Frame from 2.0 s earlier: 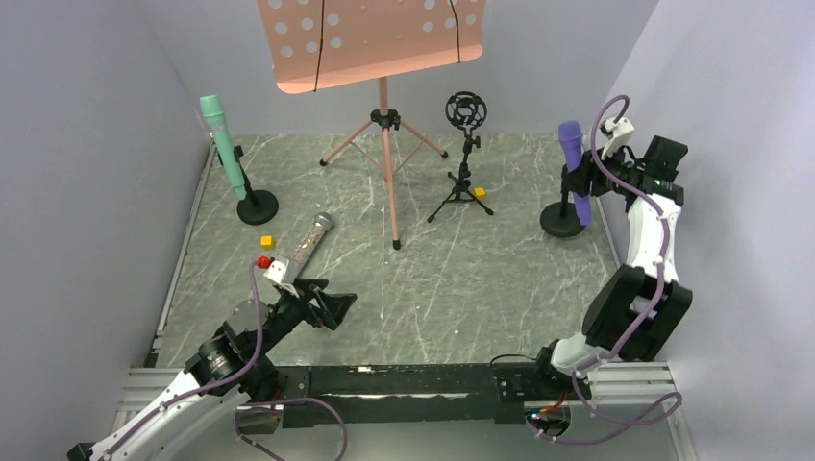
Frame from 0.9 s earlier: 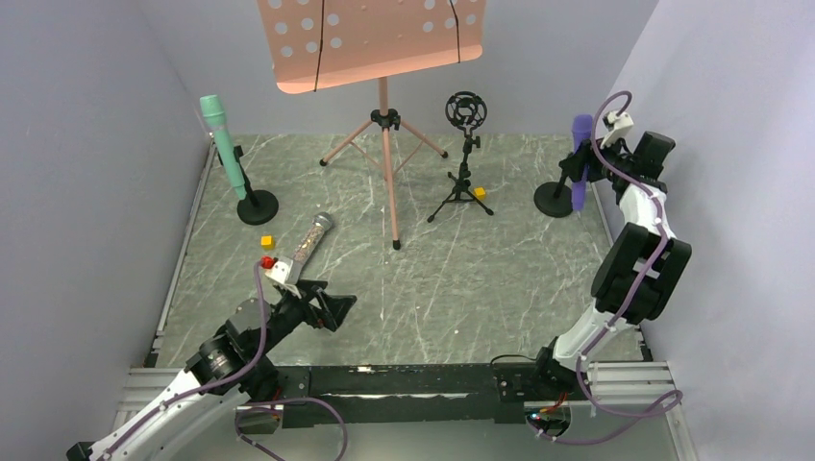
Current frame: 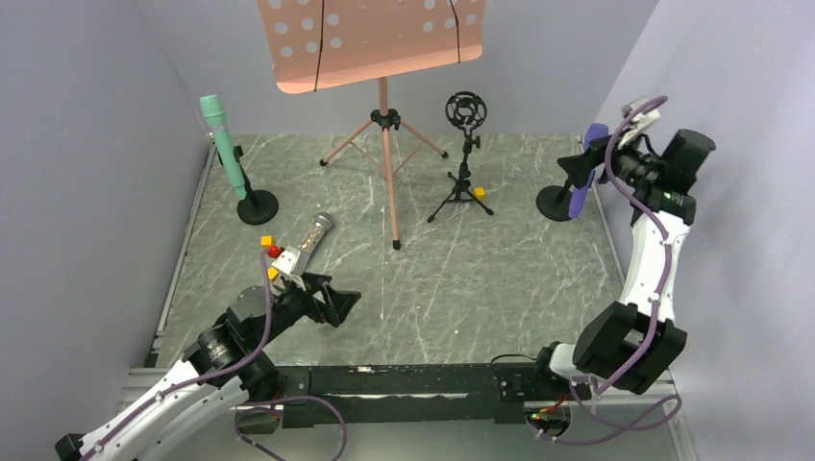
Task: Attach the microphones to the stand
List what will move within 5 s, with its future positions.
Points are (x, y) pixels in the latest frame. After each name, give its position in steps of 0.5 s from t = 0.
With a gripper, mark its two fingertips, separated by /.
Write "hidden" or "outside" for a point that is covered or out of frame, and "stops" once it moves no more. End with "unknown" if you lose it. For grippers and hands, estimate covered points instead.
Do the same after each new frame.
black tripod stand with shock mount: (463, 154) (463, 154) (463, 154) (466, 158) (470, 165) (446, 239) (442, 266) stops
robot's left gripper: (331, 277)/(359, 292) (334, 280)/(362, 292) (335, 275)/(365, 286) (336, 272)/(367, 283) (332, 271)/(362, 282) (326, 273)/(358, 285) (326, 273)/(358, 284) (326, 273)/(359, 283) (299, 240)/(335, 243) (303, 233)/(333, 241) (304, 238)/(328, 246)
robot's right gripper: (556, 159)/(586, 141) (458, 198)/(482, 181) (455, 167)/(473, 161) (457, 155)/(463, 152) (462, 162)/(464, 161) (441, 249)/(441, 246) (439, 280)/(438, 277) (461, 285)/(460, 270) (481, 283)/(486, 248) (495, 282)/(504, 247) (499, 283)/(507, 248)

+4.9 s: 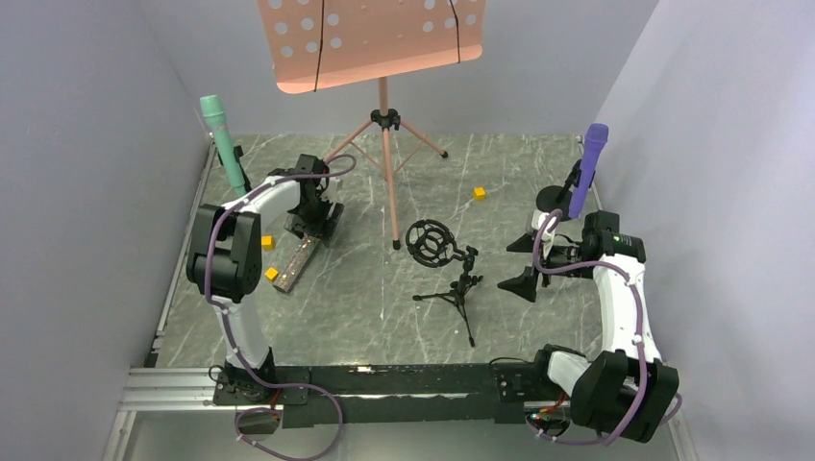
glittery microphone with silver head: (304, 252) (304, 252) (304, 252) (310, 253) (335, 245) (380, 210) (443, 188) (462, 192) (464, 199) (465, 204) (466, 205)
robot's left gripper: (304, 238)/(328, 245) (305, 240)/(324, 247) (307, 240)/(320, 245) (312, 232)/(325, 236) (331, 233)/(343, 242) (383, 198)/(391, 216) (470, 161)/(478, 179) (476, 177)/(484, 194) (479, 184)/(485, 202) (482, 191)/(488, 209) (485, 190)/(491, 210)
robot's right gripper: (498, 283)/(507, 249) (500, 285)/(508, 250) (501, 286)/(508, 251) (502, 286)/(509, 251) (506, 272)/(516, 233) (500, 276)/(508, 237) (497, 282)/(504, 244) stops

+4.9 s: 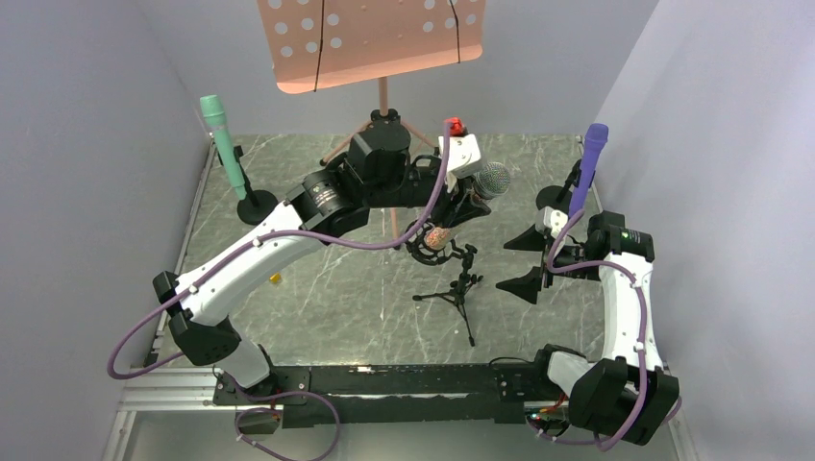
glittery microphone with silver head: (467, 205) (457, 207) (448, 208) (441, 204) (432, 204) (430, 203) (435, 205) (429, 208) (438, 211) stops
robot's left gripper: (484, 190)/(490, 209) (473, 189)/(478, 205) (460, 191)/(466, 208) (453, 183)/(461, 199) (442, 184)/(451, 200) (440, 183)/(449, 198) (448, 187)/(456, 203) (439, 190)/(448, 206) (452, 194)/(459, 211) (454, 197)/(460, 214) (453, 188)/(460, 204)
robot's right gripper: (497, 283)/(504, 246) (497, 283)/(504, 246) (496, 285)/(503, 248) (495, 286)/(501, 249) (495, 286)/(500, 249) (494, 286)/(499, 250) (487, 284)/(490, 247) (481, 274)/(486, 235) (477, 270)/(480, 230) stops

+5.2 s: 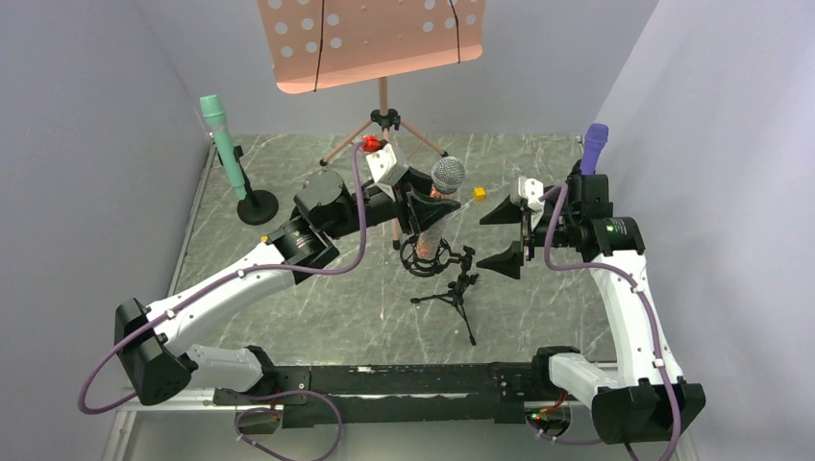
glittery microphone with silver head: (438, 206) (429, 206) (427, 204) (427, 202) (425, 203) (424, 206) stops
robot's left gripper: (451, 186)/(459, 202) (439, 184)/(448, 200) (436, 180)/(444, 196) (436, 180)/(444, 195) (431, 180)/(444, 202) (430, 183)/(444, 212) (437, 187)/(444, 200) (426, 185)/(433, 200) (436, 185)/(442, 200) (436, 187)/(442, 202) (432, 192)/(438, 207)
robot's right gripper: (476, 262)/(480, 222) (463, 261)/(461, 220) (436, 241)/(433, 201) (420, 239)/(416, 213) (418, 240)/(415, 226) (418, 242)/(416, 228) (418, 244)/(416, 229) (437, 244)/(438, 204) (457, 270)/(460, 231) (464, 277)/(467, 238) (464, 280)/(466, 241)

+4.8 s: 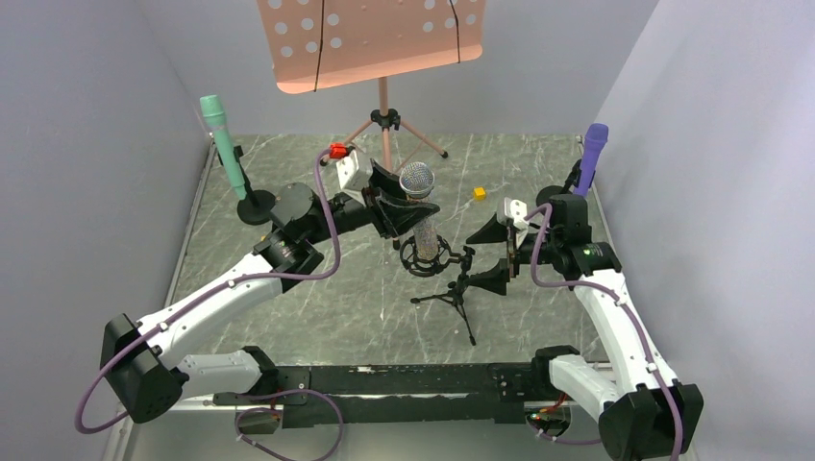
glittery microphone with silver head: (422, 209) (422, 210) (424, 209) (427, 208) (425, 214) (423, 218) (426, 231) (427, 249) stops
robot's left gripper: (433, 190)/(438, 206) (433, 192)/(438, 208) (437, 191)/(442, 207) (442, 189)/(447, 204) (437, 199)/(441, 215) (436, 203)/(440, 218) (439, 218)/(443, 232) (439, 235)/(443, 249) (442, 241)/(446, 255) (431, 236)/(445, 266) (415, 235)/(431, 267)

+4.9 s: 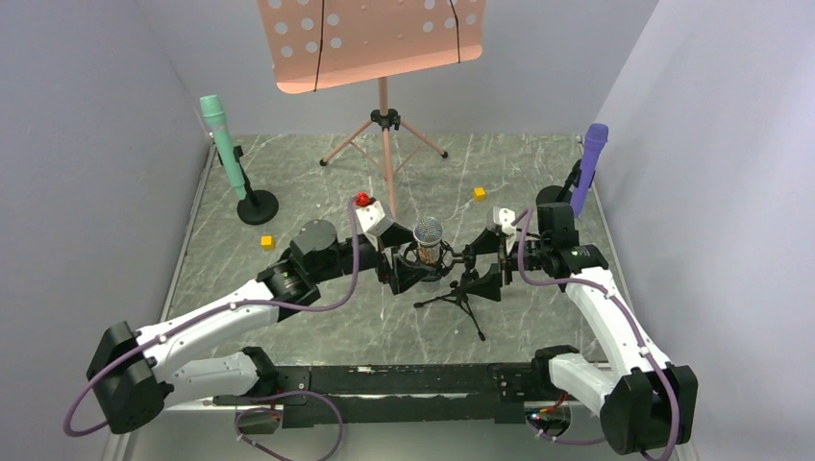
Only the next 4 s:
black tripod stand with shock mount: (450, 276) (448, 276) (457, 252) (486, 199) (492, 187) stops
glittery microphone with silver head: (429, 253) (426, 249) (435, 223) (473, 165) (482, 152) stops
robot's left gripper: (419, 237)/(434, 269) (359, 239)/(381, 273) (341, 260)/(363, 287) (338, 265)/(361, 289) (340, 266)/(365, 288) (337, 263)/(363, 286) (319, 247)/(352, 265) (271, 196)/(310, 201) (263, 207)/(303, 220)
robot's right gripper: (460, 288)/(462, 253) (459, 273)/(459, 267) (464, 253)/(465, 251) (498, 189)/(499, 187) (500, 176)/(502, 174) (500, 187)/(518, 171) (515, 195)/(545, 174) (543, 188)/(583, 181) (561, 184)/(603, 190)

